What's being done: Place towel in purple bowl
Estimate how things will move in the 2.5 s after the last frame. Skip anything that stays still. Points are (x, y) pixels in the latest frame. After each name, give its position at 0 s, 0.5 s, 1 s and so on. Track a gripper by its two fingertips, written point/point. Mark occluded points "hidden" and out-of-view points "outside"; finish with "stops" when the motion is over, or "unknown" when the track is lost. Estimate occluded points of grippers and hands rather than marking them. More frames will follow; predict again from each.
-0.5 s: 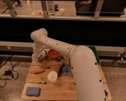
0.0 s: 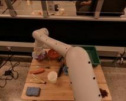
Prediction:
robot gripper: (37, 55)/(39, 55) (37, 54)/(38, 54) (36, 54)/(38, 54) (36, 54)/(38, 55) (33, 52)/(40, 56) (31, 49)/(42, 56)

